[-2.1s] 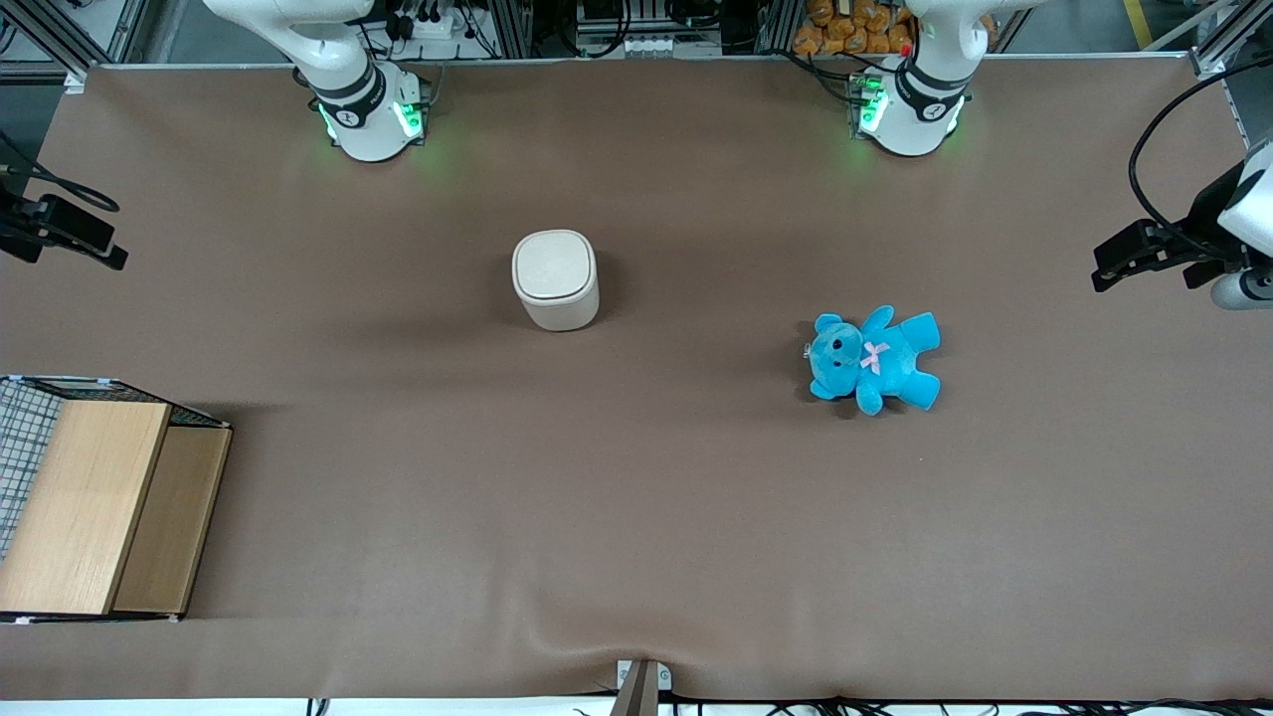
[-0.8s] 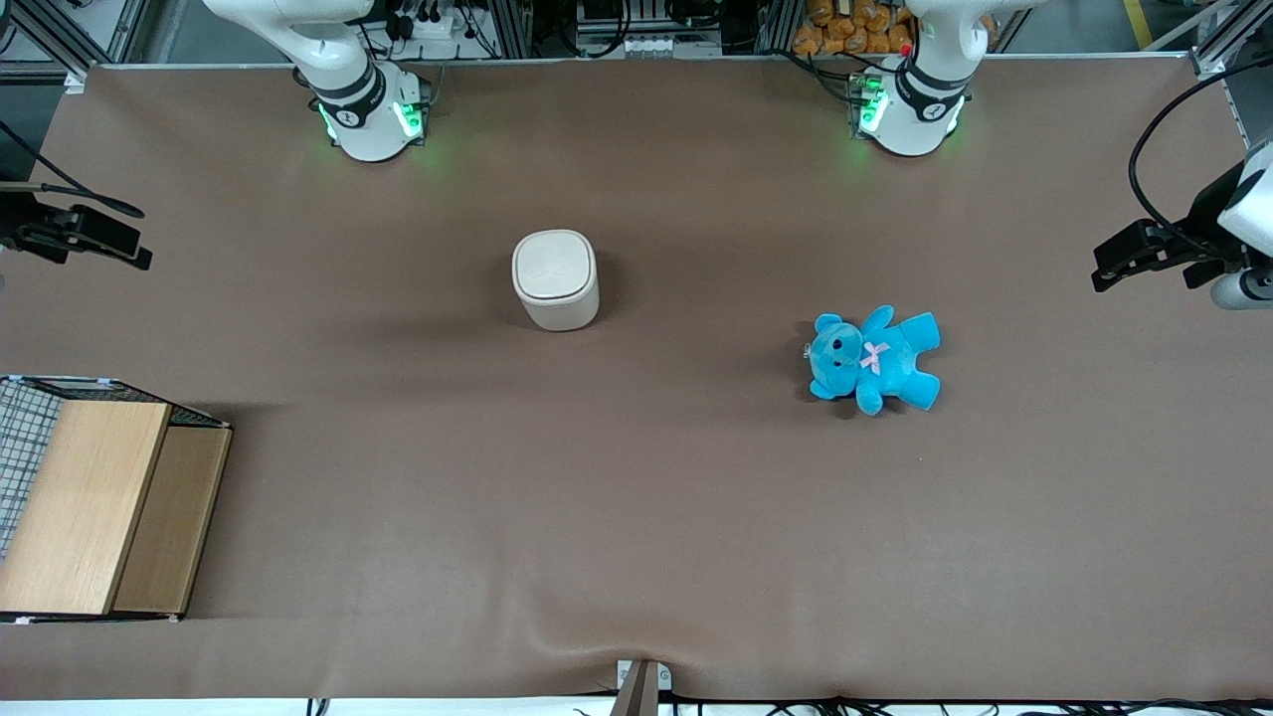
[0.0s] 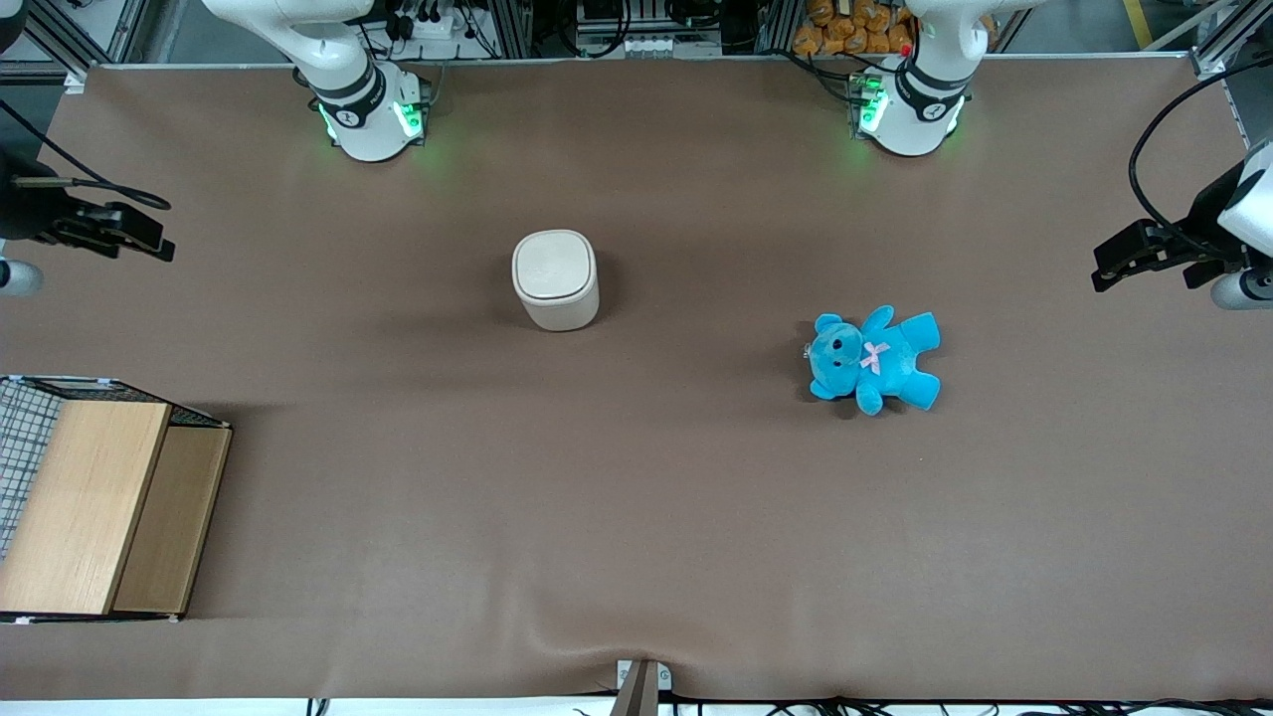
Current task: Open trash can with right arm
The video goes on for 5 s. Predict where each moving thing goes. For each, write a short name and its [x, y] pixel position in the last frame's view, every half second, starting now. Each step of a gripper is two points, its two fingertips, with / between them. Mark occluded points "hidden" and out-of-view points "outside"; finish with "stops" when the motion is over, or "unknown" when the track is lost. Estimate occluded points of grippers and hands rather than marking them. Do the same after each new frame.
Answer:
gripper: [118, 250]/[172, 253] [214, 239]/[241, 242] [306, 224]/[307, 224] [366, 226]/[367, 227] [445, 229]/[445, 229] [489, 240]/[490, 240] [508, 247]/[509, 247] [527, 257]/[527, 257] [526, 259]/[526, 259] stops

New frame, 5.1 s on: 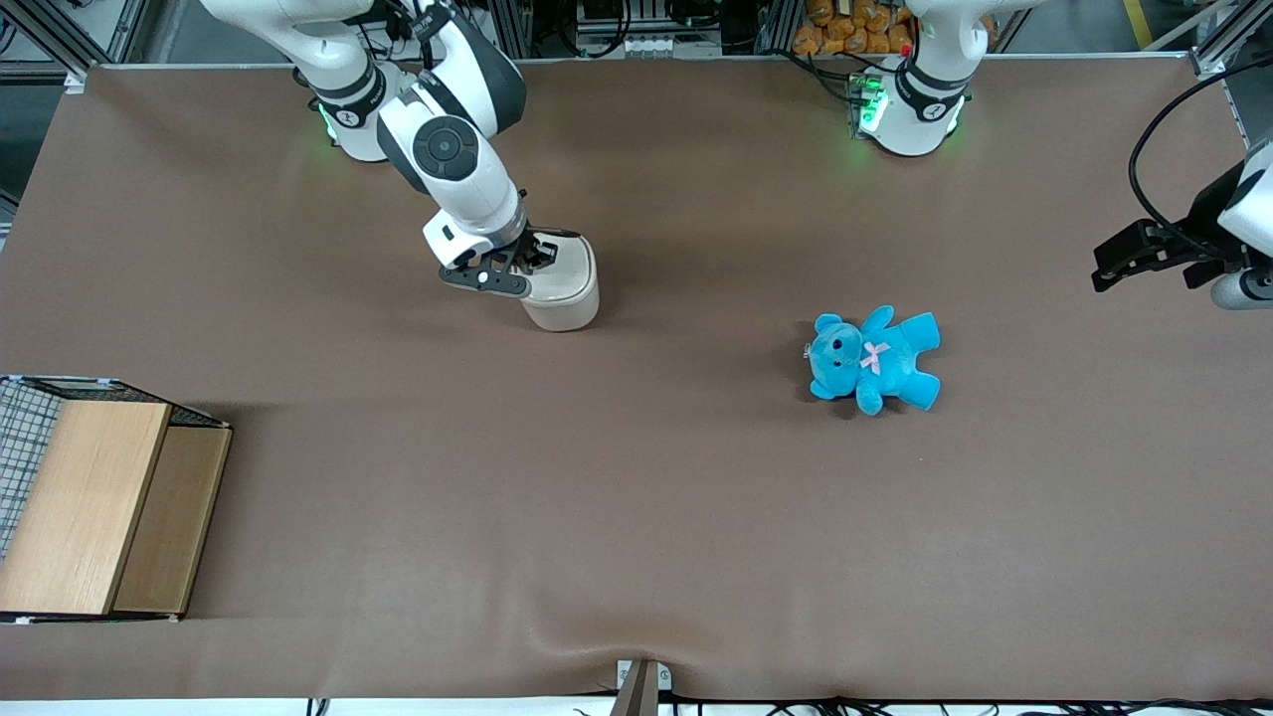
gripper: [528, 268]/[529, 268] [528, 264]/[528, 264] [530, 238]/[550, 243] [505, 224]/[564, 242] [431, 242]/[494, 264] [369, 259]/[434, 280] [279, 278]/[349, 290] [161, 282]/[234, 285] [103, 224]/[182, 228] [94, 229]/[173, 235] [81, 238]/[162, 245]

